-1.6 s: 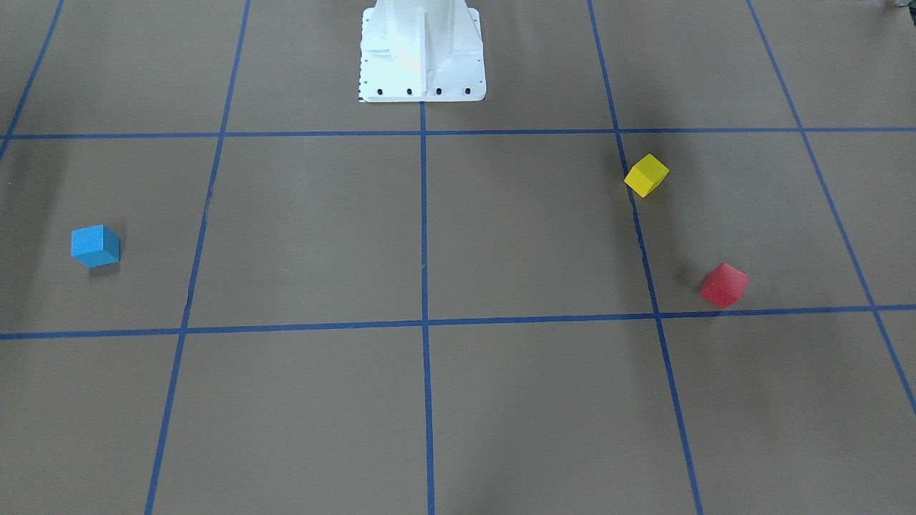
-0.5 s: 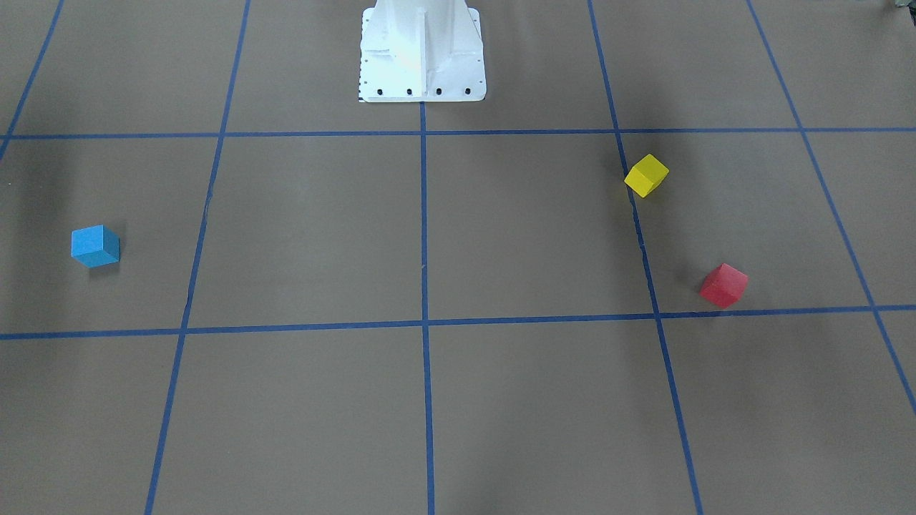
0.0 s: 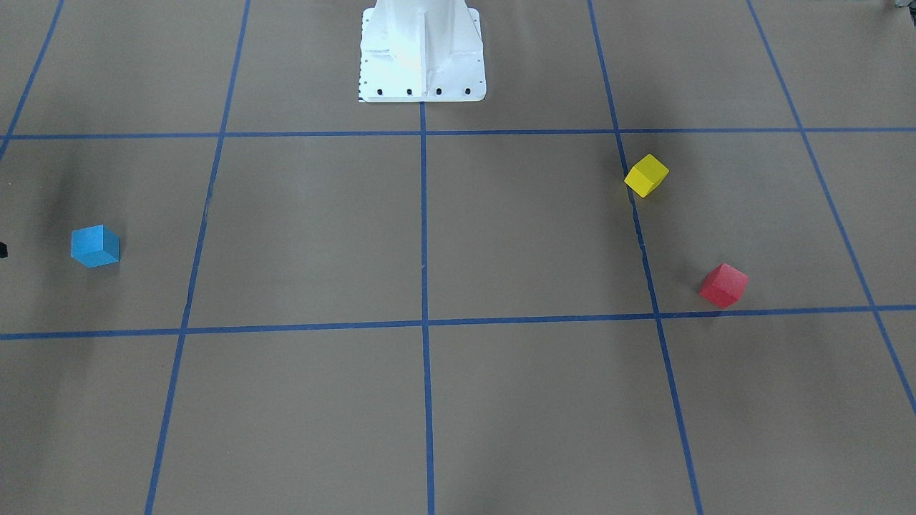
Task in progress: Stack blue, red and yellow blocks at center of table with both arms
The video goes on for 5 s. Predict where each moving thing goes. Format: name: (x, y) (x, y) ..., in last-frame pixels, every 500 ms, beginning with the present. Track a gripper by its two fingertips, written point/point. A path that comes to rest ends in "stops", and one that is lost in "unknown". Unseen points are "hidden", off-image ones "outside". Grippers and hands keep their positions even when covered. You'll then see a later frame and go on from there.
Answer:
blue block: (94, 245) (94, 245) (94, 245) (94, 245) (94, 245) (100, 248) (107, 252) (197, 256) (307, 259) (406, 262) (412, 262)
robot's right gripper: (1, 253)/outside (66, 251)/(12, 267) (91, 248)/(39, 262) (110, 246)/(58, 259) (117, 240)/(66, 252) (114, 241)/(81, 249) (115, 242)/(84, 250) (263, 249)/(230, 256) (404, 252)/(373, 255) (427, 257)/(397, 258) (436, 257)/(407, 258)

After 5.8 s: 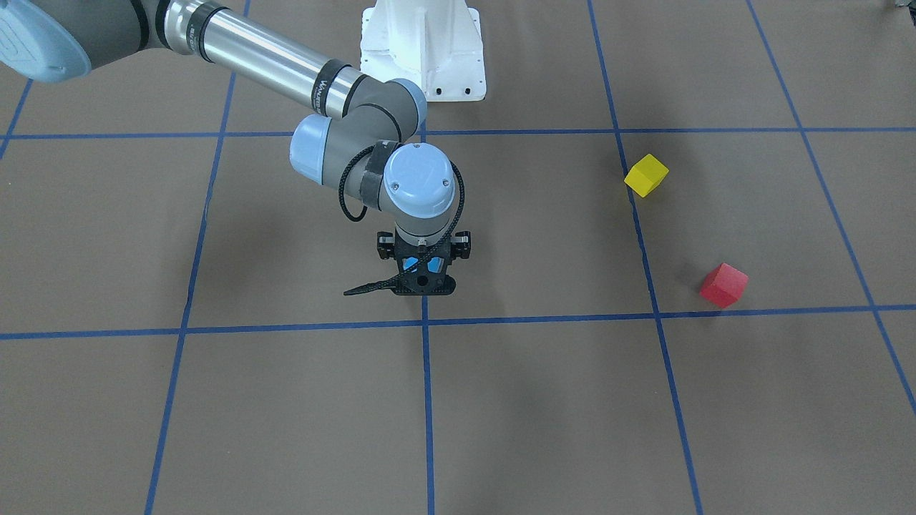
robot's left gripper: outside outside (900, 198)/(841, 195) (770, 219)/(716, 202) (763, 241)/(714, 217) (760, 262)/(711, 239) (754, 279)/(705, 255) (757, 288)/(708, 265) (757, 297)/(707, 275) (752, 301)/(708, 282) (748, 293)/(718, 280)
robot's right gripper: (447, 259)/(405, 260) (453, 261)/(401, 261) (389, 293)/(331, 295) (307, 314)/(245, 320) (221, 315)/(156, 326) (142, 310)/(75, 324) (96, 304)/(28, 321) (70, 301)/(1, 320) (49, 300)/outside (24, 292)/outside outside

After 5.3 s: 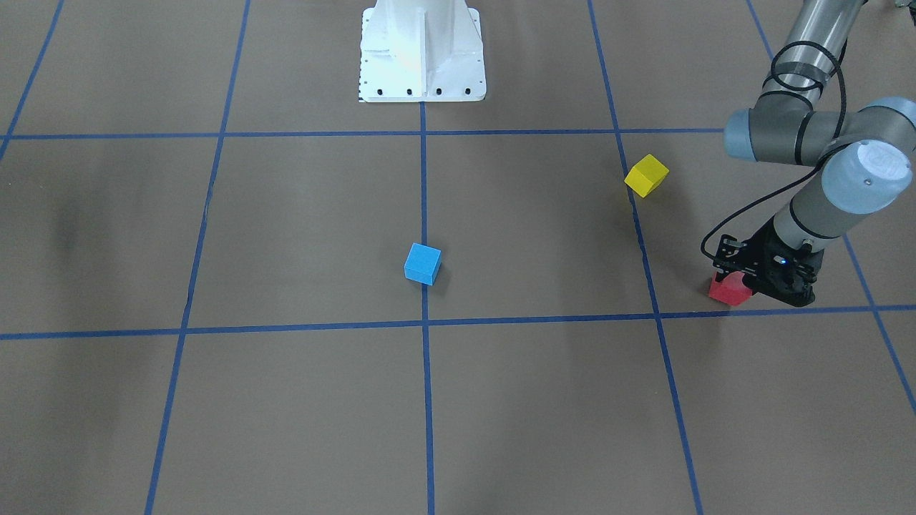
red block: (733, 286) (695, 285) (657, 285) (590, 277) (518, 268) (452, 258) (425, 246) (424, 251) stops
robot's left gripper: (754, 287)/(724, 276) (750, 286)/(718, 275) (691, 289)/(656, 281) (562, 270)/(526, 269) (480, 269)/(447, 266) (456, 260)/(425, 251) (441, 251)/(412, 242) (440, 257)/(411, 248) (440, 260)/(412, 251) (437, 259)/(408, 250) (441, 256)/(391, 240)

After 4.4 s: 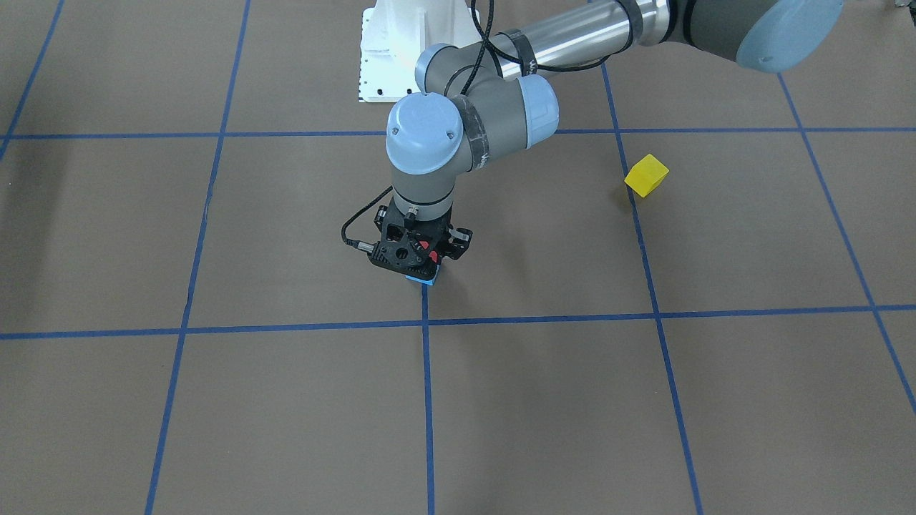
yellow block: (646, 175) (646, 175) (646, 175) (646, 175) (646, 175) (646, 175) (646, 175) (646, 175) (646, 175) (643, 173) (619, 156)
robot's left gripper: (438, 259)/(409, 250) (441, 257)/(392, 240) (443, 248)/(390, 230) (554, 200)/(501, 181) (654, 180)/(607, 159) (675, 191)/(630, 170) (676, 194)/(632, 174) (666, 190)/(624, 170) (664, 189)/(623, 170) (671, 187)/(630, 168) (664, 183)/(635, 171)

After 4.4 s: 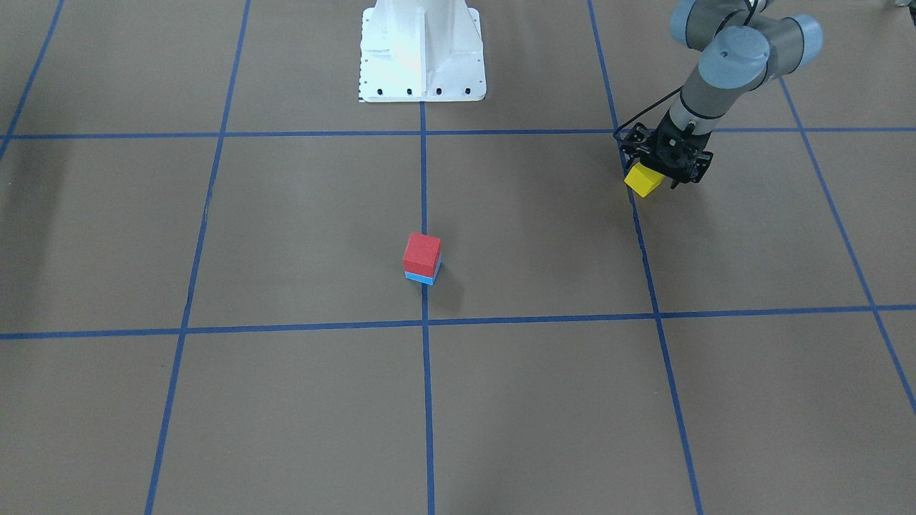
yellow block: (646, 175) (622, 158) (598, 142) (573, 126) (505, 140) (467, 165) (442, 195) (417, 224) (418, 229) (419, 234) (420, 238)
robot's left gripper: (670, 187)/(629, 168) (666, 184)/(634, 171) (652, 164)/(626, 153) (587, 127)/(556, 119) (528, 134)/(496, 125) (466, 172)/(434, 164) (449, 203)/(417, 195) (434, 224)/(402, 216) (437, 240)/(405, 232) stops

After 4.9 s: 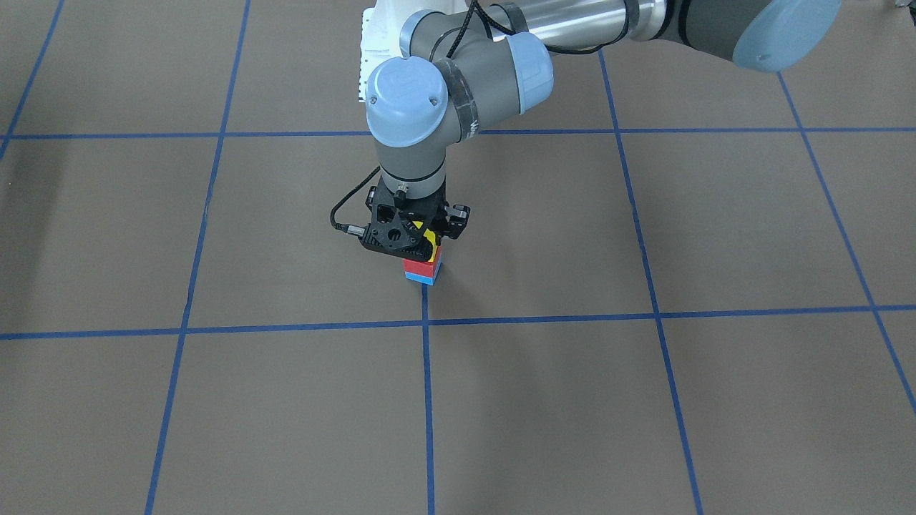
robot's left gripper: (437, 240)/(406, 233) (438, 241)/(407, 233) (437, 244)/(406, 236) (438, 244)/(407, 236) (445, 243)/(392, 229) (461, 228)/(403, 213) (671, 221)/(610, 207) outside/(846, 205) outside outside outside

